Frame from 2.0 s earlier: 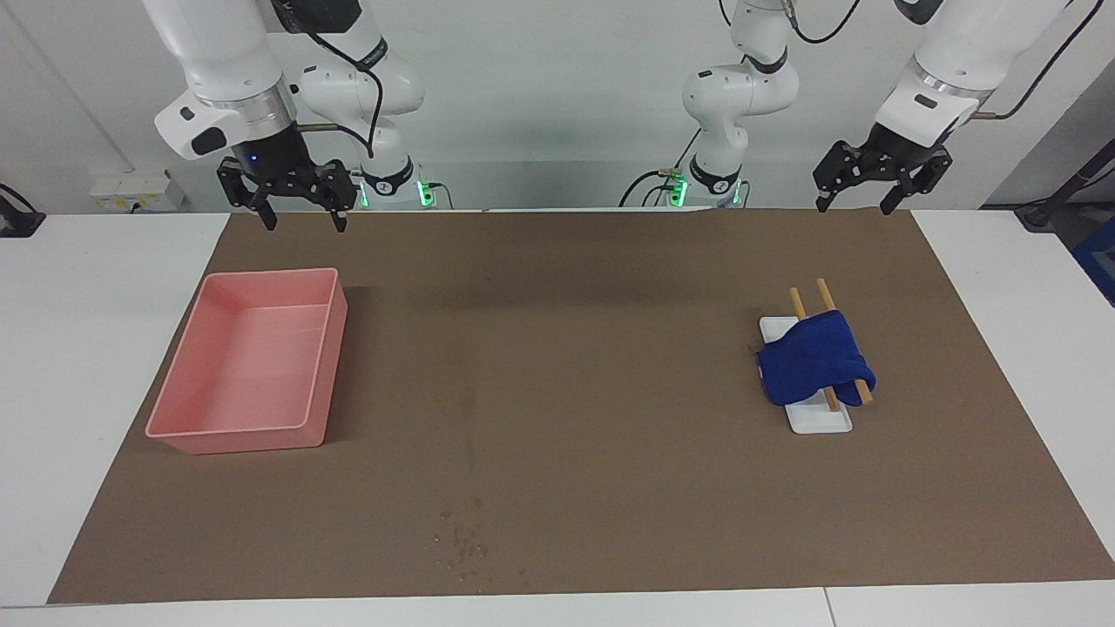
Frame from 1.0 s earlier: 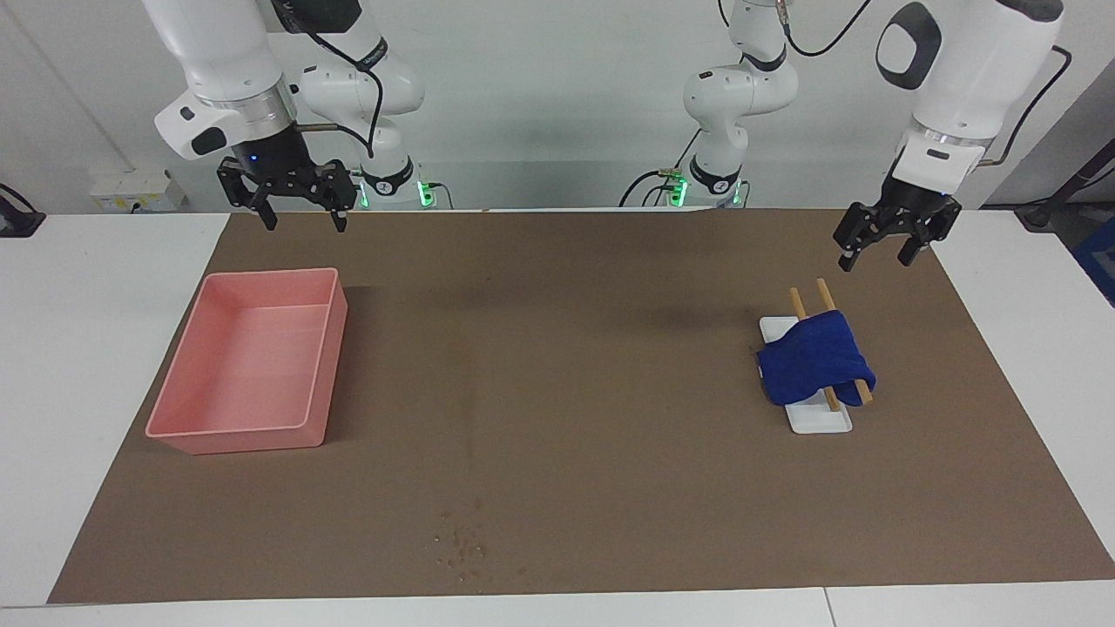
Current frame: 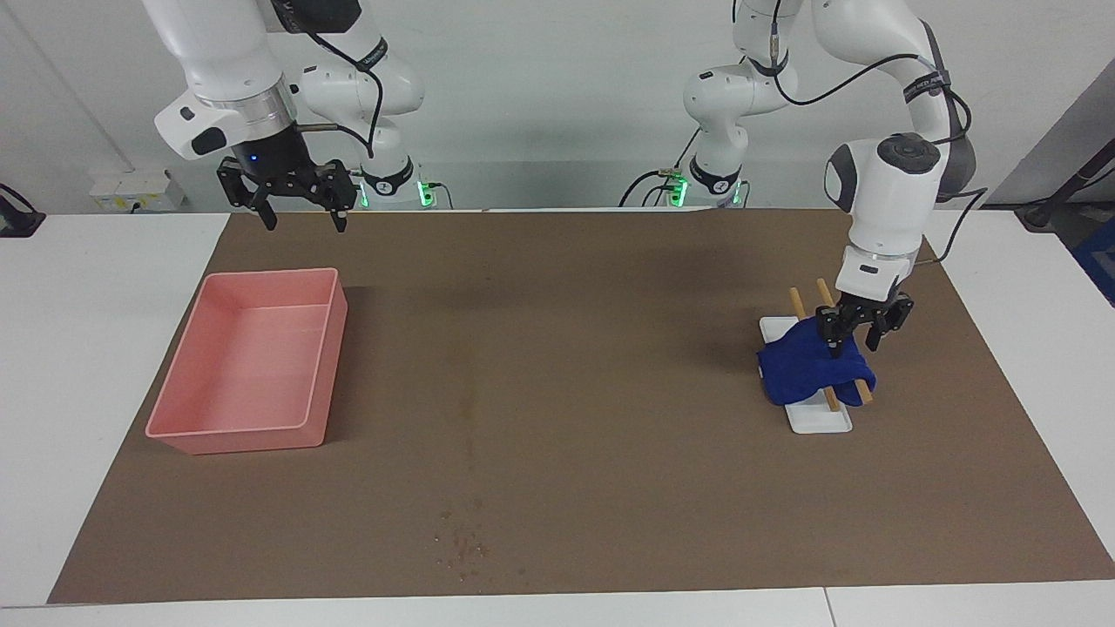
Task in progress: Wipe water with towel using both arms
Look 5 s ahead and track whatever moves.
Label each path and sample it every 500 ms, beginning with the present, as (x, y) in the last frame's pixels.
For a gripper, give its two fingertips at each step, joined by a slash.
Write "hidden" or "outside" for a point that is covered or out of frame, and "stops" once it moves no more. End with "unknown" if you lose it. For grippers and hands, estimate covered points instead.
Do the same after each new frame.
blue towel: (815, 359) (815, 360) (799, 353) (757, 333) (702, 313) (618, 294) (561, 282) (528, 264) (511, 252) (509, 252) (502, 260)
robot's left gripper: (837, 353)/(874, 346) (849, 353)/(861, 351) (859, 345)/(863, 344) (845, 317)/(846, 316) (718, 284)/(718, 282) (621, 261)/(620, 259) (587, 254)/(585, 251) (531, 226)/(529, 223) (517, 209)/(515, 206) stops
robot's right gripper: (276, 225)/(341, 227) (276, 225)/(341, 227) (276, 225)/(341, 227) (276, 225)/(341, 227) (305, 223)/(363, 227) (404, 211)/(442, 227) (467, 217)/(486, 243) (500, 228)/(513, 257) (502, 219)/(518, 251) (507, 225)/(520, 248) (510, 234)/(515, 241)

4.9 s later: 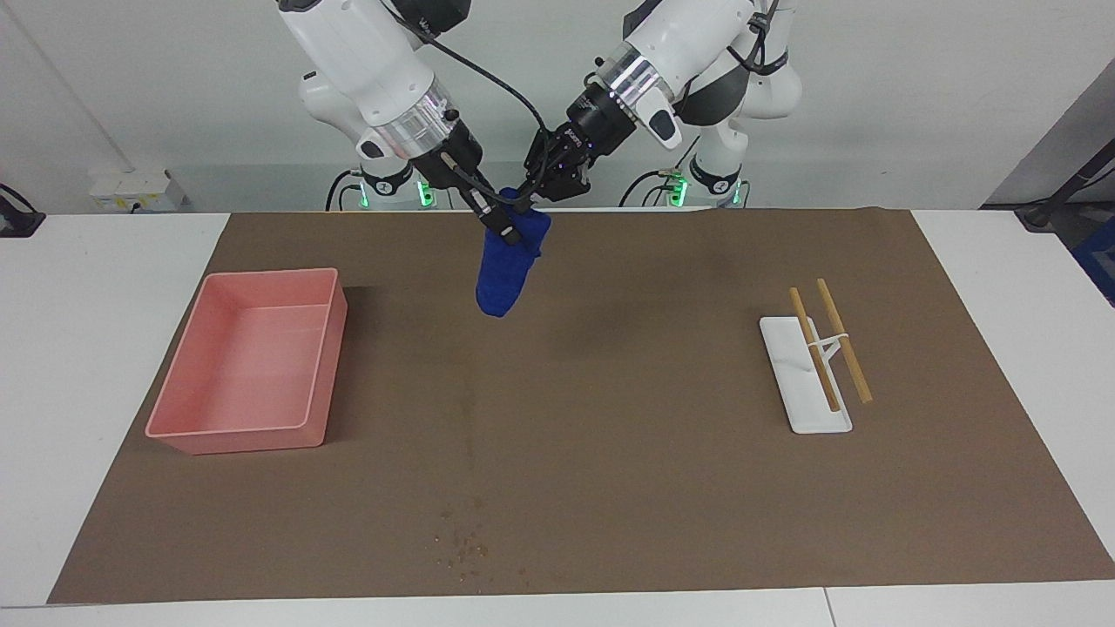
blue towel: (509, 254) (482, 275) (461, 317) (464, 436) (477, 476) (472, 451) (469, 415) (456, 378) (449, 348) (448, 316) (442, 282)
robot's left gripper: (517, 208)/(515, 206) (527, 218)/(518, 202) (610, 260)/(595, 233) (682, 283)/(710, 269) (767, 272)/(824, 271) (809, 224)/(868, 224) (843, 221)/(900, 219) (850, 219)/(907, 216) (837, 218)/(894, 215) (815, 219)/(874, 218) (817, 226)/(877, 227)
robot's right gripper: (511, 233)/(516, 241) (494, 243)/(500, 249) (460, 289)/(465, 293) (465, 407)/(473, 409) (476, 455)/(485, 456) (475, 423)/(483, 424) (468, 386)/(476, 388) (449, 353)/(456, 356) (443, 330)/(450, 334) (444, 297)/(451, 301) (442, 263)/(449, 267)

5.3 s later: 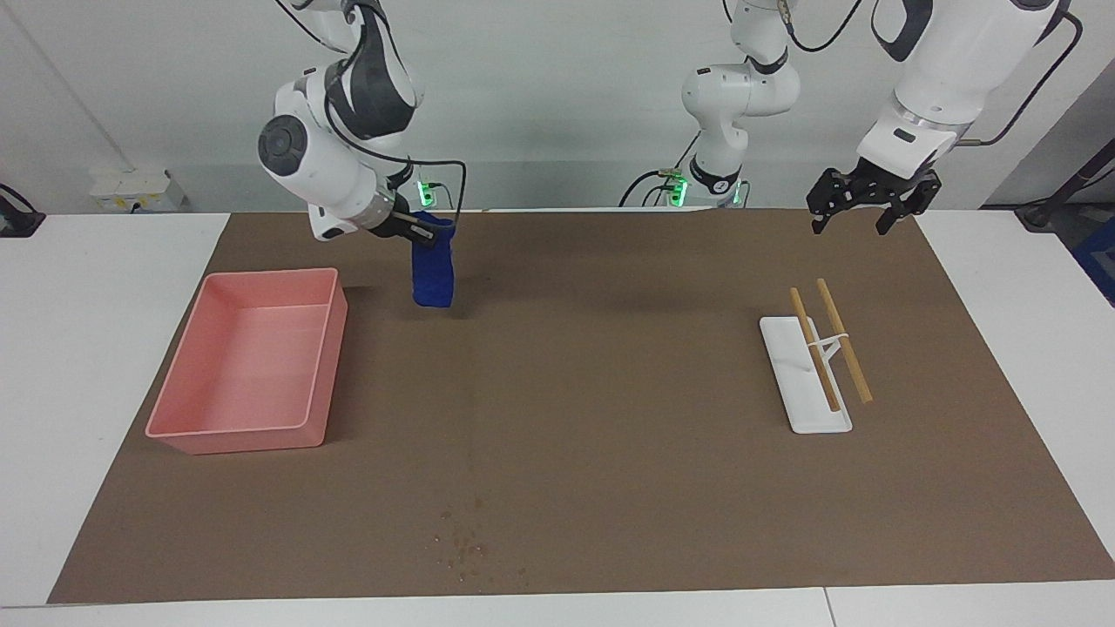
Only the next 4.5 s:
blue towel: (434, 261) (331, 263) (272, 299) (255, 338) (263, 347) stops
robot's right gripper: (424, 241)/(431, 245) (326, 238)/(334, 242) (267, 278)/(275, 280) (243, 323)/(251, 325) (267, 327)/(279, 330) (227, 300)/(273, 307) (205, 261)/(265, 266) (243, 236)/(307, 242) (226, 225)/(289, 233) (232, 225)/(296, 232)

